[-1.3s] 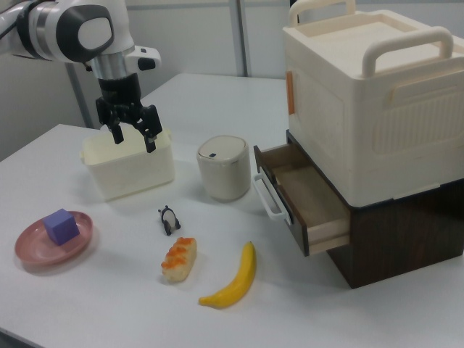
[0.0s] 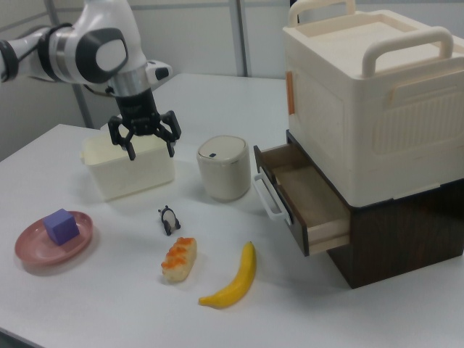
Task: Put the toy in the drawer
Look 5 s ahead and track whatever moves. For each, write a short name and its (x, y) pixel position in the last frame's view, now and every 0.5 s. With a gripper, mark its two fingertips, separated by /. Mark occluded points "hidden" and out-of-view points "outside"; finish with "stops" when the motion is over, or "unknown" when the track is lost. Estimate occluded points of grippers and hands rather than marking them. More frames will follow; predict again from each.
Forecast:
black and white toy: (169, 220) (169, 220) (170, 215) (174, 203) (183, 186) (221, 149) (259, 165) (297, 184) (330, 193) (337, 195) (337, 195)
gripper: (171, 155)/(135, 158) (174, 184)/(140, 190) (185, 208)/(154, 216) (178, 216)/(166, 219) (187, 183)/(176, 186) (228, 144)/(216, 149) (277, 144)/(265, 151) (293, 149)/(275, 159) (264, 133)/(237, 144) (202, 150)/(173, 150) (165, 147)/(137, 143)

